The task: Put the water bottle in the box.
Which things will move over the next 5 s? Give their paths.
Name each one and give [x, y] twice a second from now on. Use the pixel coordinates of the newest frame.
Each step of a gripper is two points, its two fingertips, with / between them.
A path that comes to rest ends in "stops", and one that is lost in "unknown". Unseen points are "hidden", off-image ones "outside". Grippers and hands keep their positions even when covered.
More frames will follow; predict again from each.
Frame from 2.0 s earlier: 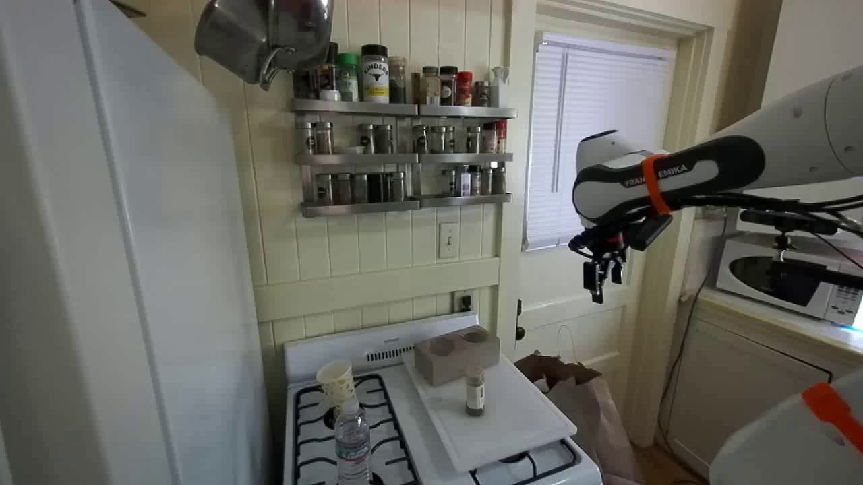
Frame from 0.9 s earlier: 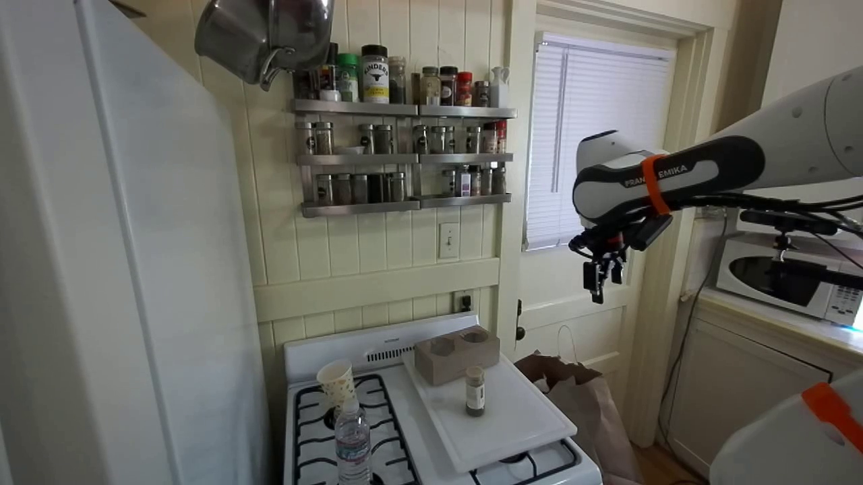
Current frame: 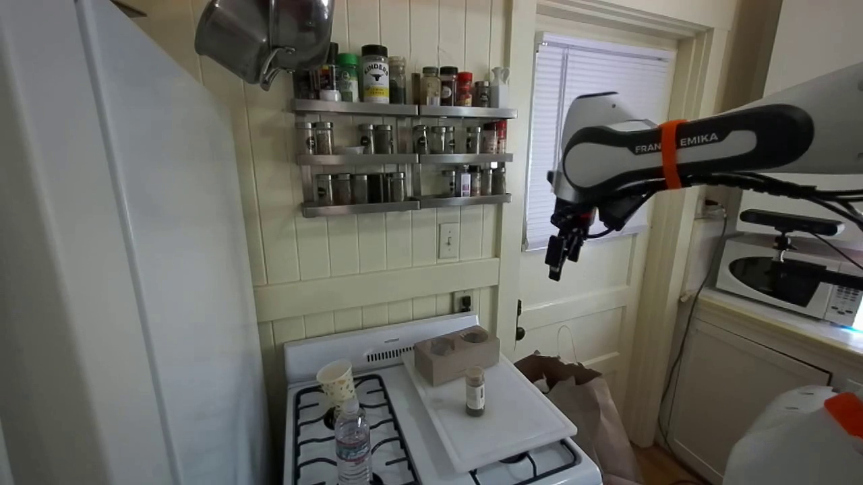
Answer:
gripper: [571, 260]/[554, 278] [474, 224]/[466, 252] [438, 228]/[431, 257] [365, 285]/[367, 319] [348, 369]/[358, 401] [350, 369]/[359, 401] [345, 392]/[353, 423] [344, 405]/[348, 423] [352, 406]/[355, 429] [368, 402]/[368, 434] [377, 388]/[373, 418]

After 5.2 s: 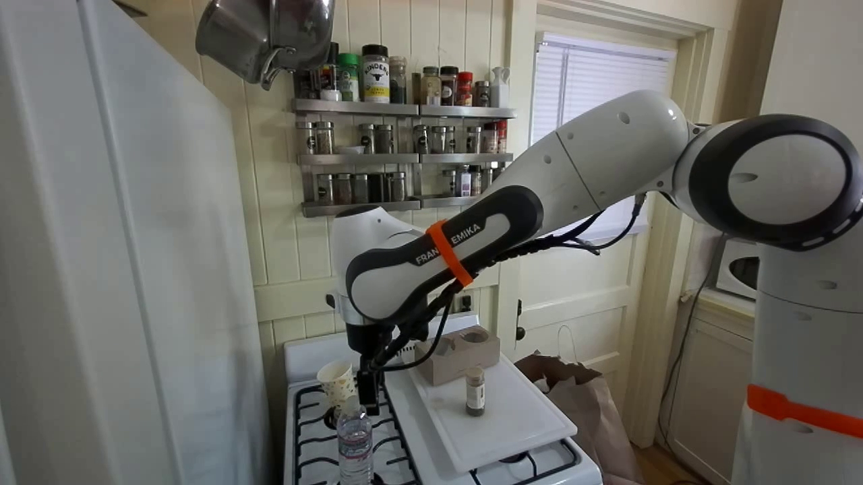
clear plastic water bottle: [355, 447] [355, 447] [355, 447] [355, 446] [368, 426] [381, 406] [405, 373] [434, 335] [461, 300] [463, 289] [452, 297]
gripper: [379, 382]/[375, 412] [371, 378]/[368, 404] [367, 386]/[363, 410] [360, 394]/[358, 409] [359, 396]/[358, 408] [378, 365]/[379, 377] [438, 318]/[439, 327] [448, 305]/[448, 313] [475, 254]/[472, 260] [469, 249]/[464, 254] [459, 260]/[454, 264]

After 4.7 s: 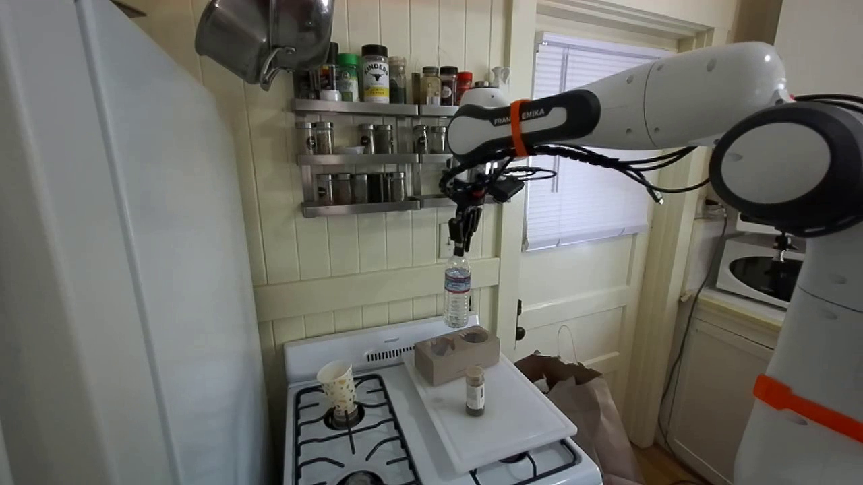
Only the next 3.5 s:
clear plastic water bottle: [457, 290] [447, 303] [441, 314] [440, 322] [439, 329] [438, 334] stops
gripper: [465, 252]/[461, 256] [451, 266]/[446, 271] [449, 275]/[442, 279] [446, 280]/[439, 284] [444, 289]/[438, 293] [443, 299]/[436, 304] [448, 281]/[432, 292] [462, 258]/[440, 270]

